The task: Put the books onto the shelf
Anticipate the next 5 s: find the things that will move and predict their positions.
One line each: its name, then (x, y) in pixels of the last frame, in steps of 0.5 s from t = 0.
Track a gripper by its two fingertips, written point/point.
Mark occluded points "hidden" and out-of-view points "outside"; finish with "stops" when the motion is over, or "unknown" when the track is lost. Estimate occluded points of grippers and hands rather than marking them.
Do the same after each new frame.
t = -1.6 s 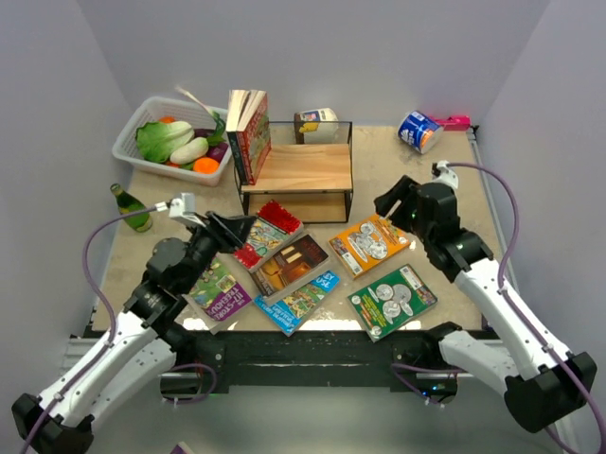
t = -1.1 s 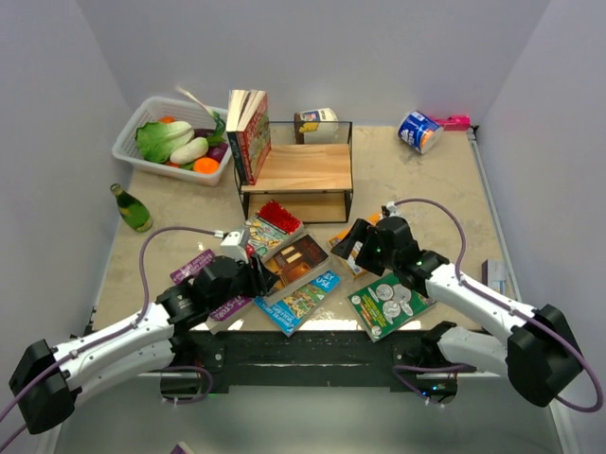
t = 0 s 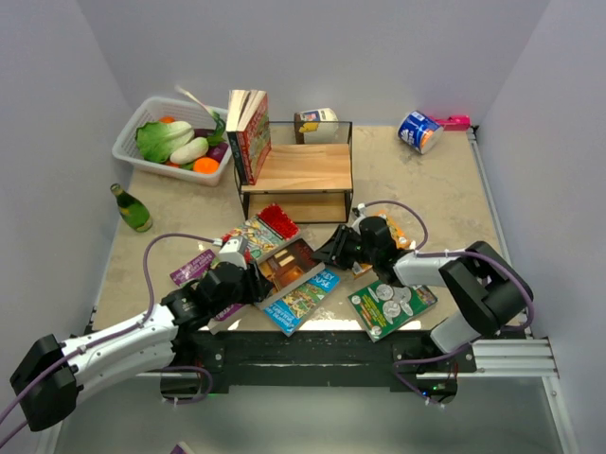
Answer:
dark brown paperback book: (287, 270) (293, 271) (299, 272) (303, 280) (306, 282) (306, 285) (307, 285) (308, 250) (295, 161) (293, 142) (280, 133)
robot's left gripper: (261, 284)/(272, 284) (258, 275)/(270, 275) (250, 226)/(274, 241) (274, 240)/(289, 268) (290, 230)/(290, 239) (294, 239)/(288, 256) (298, 249)/(296, 253) (300, 223)/(300, 228) (273, 140)/(278, 142) (294, 140)/(300, 142) (274, 130)/(280, 130)
robot's right gripper: (311, 256)/(315, 258) (323, 247)/(324, 247) (333, 238)/(333, 237) (335, 246)/(335, 245) (336, 246)/(336, 245) (333, 249)/(334, 248) (331, 252)/(331, 251) (334, 211)/(350, 198) (382, 148)/(406, 155) (383, 147)/(407, 155) (373, 148)/(396, 157)

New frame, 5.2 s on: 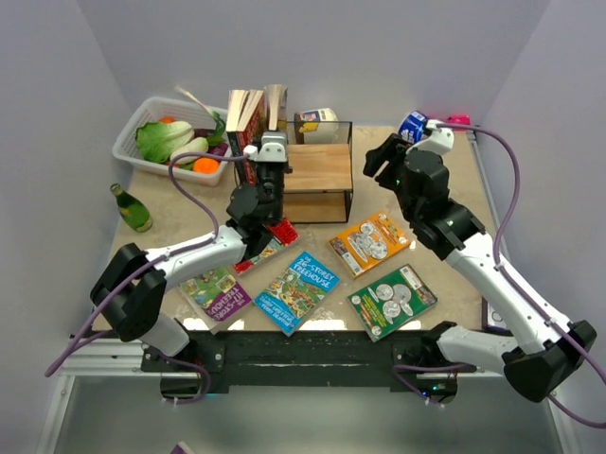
dark brown paperback book: (275, 131) (287, 135) (281, 132) stops
robot's left gripper: (272, 127)/(278, 127) (280, 129)/(285, 130) (274, 125)/(280, 125) (269, 125)/(280, 126) (256, 124)/(278, 124) (242, 129)/(278, 128) (292, 140)/(292, 140) (330, 134)/(330, 134) (319, 135)/(319, 135) (309, 128)/(309, 128) (305, 135)/(305, 135)
robot's right gripper: (370, 152)/(392, 160) (365, 153)/(386, 161) (365, 155)/(386, 163) (364, 155)/(385, 163) (362, 157)/(384, 164) (358, 157)/(380, 165) (354, 145)/(371, 152) (355, 150)/(360, 152) (355, 155)/(355, 155) stops

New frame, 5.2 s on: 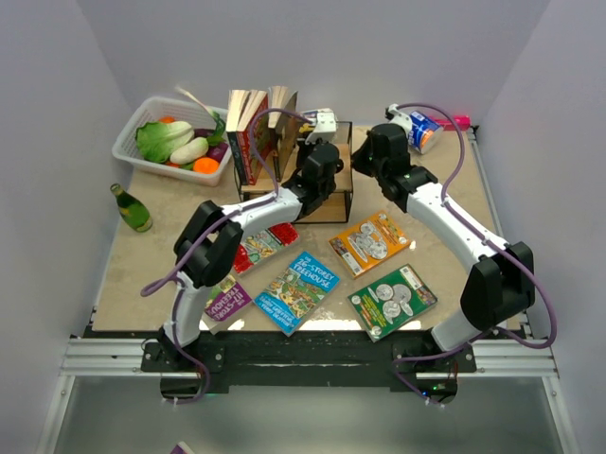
dark brown paperback book: (282, 132) (276, 132) (269, 132) (264, 132) (259, 132) (257, 132) (255, 132) (255, 132) (259, 132) stops
robot's left gripper: (302, 139)/(302, 139) (290, 145)/(290, 145) (280, 145)/(280, 145) (269, 149)/(269, 149) (265, 149)/(265, 149) (265, 149)/(265, 149) (266, 137)/(266, 137) (264, 125)/(264, 125) (274, 116)/(274, 116) (274, 115)/(274, 115) (268, 126)/(269, 126)

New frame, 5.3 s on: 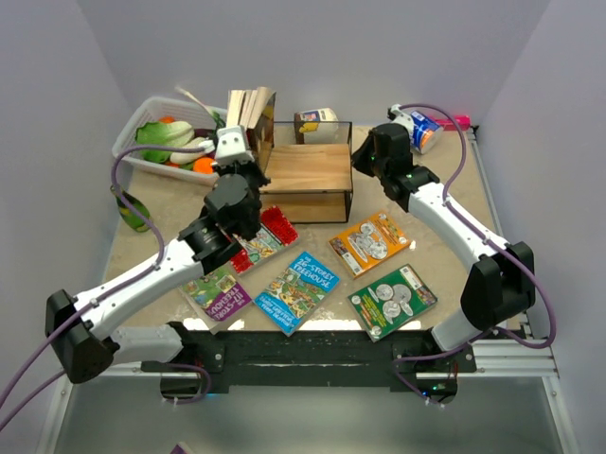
robot's left gripper: (248, 147)/(248, 147) (246, 193)/(246, 193) (248, 207)/(248, 207) (258, 220)/(258, 220) (260, 193)/(260, 193) (259, 182)/(259, 182) (255, 181)/(255, 181) (254, 177)/(254, 177) (248, 180)/(248, 180) (244, 184)/(244, 184) (245, 179)/(245, 179)

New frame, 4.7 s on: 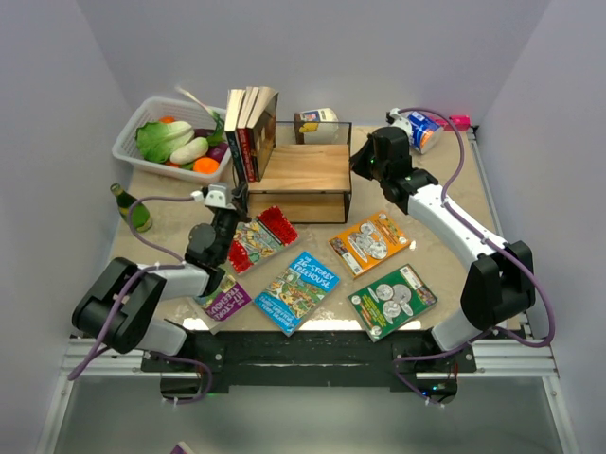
robot's left gripper: (245, 184)/(245, 184) (246, 178)/(246, 178) (246, 175)/(246, 175) (238, 180)/(238, 180) (226, 178)/(226, 178) (212, 183)/(212, 183) (277, 246)/(283, 249) (272, 291)/(281, 293) (273, 292)/(282, 292) (277, 290)/(285, 290) (281, 290)/(287, 290)
robot's right gripper: (351, 160)/(351, 160) (351, 160)/(351, 160) (351, 160)/(351, 160) (351, 159)/(351, 160) (347, 160)/(363, 167) (356, 157)/(374, 165) (339, 240)/(354, 243) (336, 280)/(352, 286) (321, 284)/(334, 289) (316, 277)/(325, 281) (311, 286)/(314, 287)

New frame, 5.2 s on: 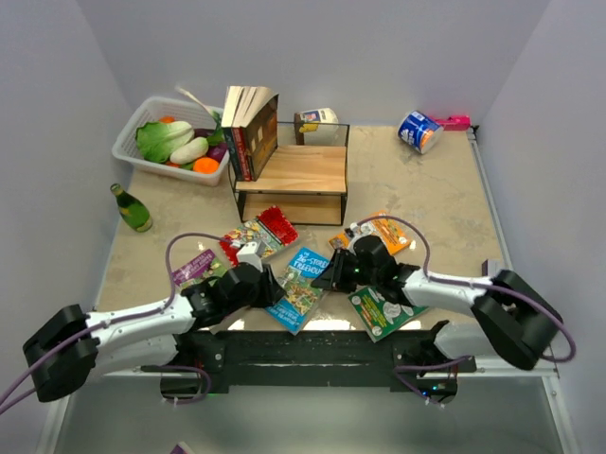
blue Treehouse book: (299, 290) (303, 282) (302, 281) (302, 278) (302, 265) (293, 219) (284, 166) (287, 154) (286, 150) (284, 145) (279, 140)
robot's left gripper: (276, 291)/(284, 291) (271, 249)/(285, 251) (275, 237)/(278, 247) (282, 251)/(279, 265) (285, 255)/(284, 259) (278, 210)/(280, 216) (254, 159)/(260, 163) (264, 159)/(272, 163) (269, 155)/(278, 159) (274, 151)/(283, 154) (269, 146)/(278, 148)
robot's right gripper: (313, 283)/(316, 284) (321, 258)/(324, 257) (320, 265)/(322, 263) (317, 267)/(319, 265) (318, 264)/(320, 261) (331, 210)/(353, 203) (359, 160)/(393, 167) (350, 156)/(384, 167) (360, 143)/(390, 158) (351, 146)/(376, 159) (345, 152)/(363, 160)

